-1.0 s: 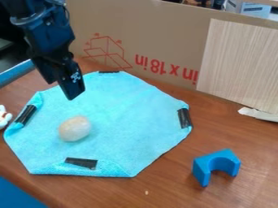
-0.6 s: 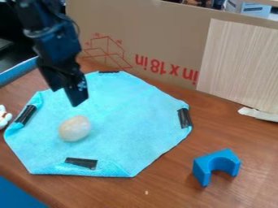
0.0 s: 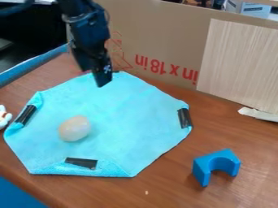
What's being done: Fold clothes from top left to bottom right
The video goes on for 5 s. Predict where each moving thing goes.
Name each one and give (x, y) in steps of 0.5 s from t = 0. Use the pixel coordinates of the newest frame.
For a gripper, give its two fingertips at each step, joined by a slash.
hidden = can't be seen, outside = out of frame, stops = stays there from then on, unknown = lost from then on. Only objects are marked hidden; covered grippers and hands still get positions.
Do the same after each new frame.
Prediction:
black robot gripper: (104, 84)/(86, 70) (106, 74)/(90, 60) (99, 70)/(84, 55) (98, 67)/(83, 53) (104, 69)/(89, 56) (110, 73)/(96, 59) (114, 76)/(101, 63) (114, 77)/(106, 69) (115, 77)/(110, 74) (112, 76)/(109, 74) (110, 75)/(107, 72)

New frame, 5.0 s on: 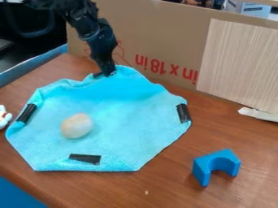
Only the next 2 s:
turquoise cloth with black tape: (99, 121) (96, 127) (96, 132) (96, 134) (98, 137)
black robot gripper: (110, 75)/(107, 72) (103, 96)/(100, 93) (93, 111)/(90, 106) (94, 136)/(90, 131) (109, 164)/(104, 158)

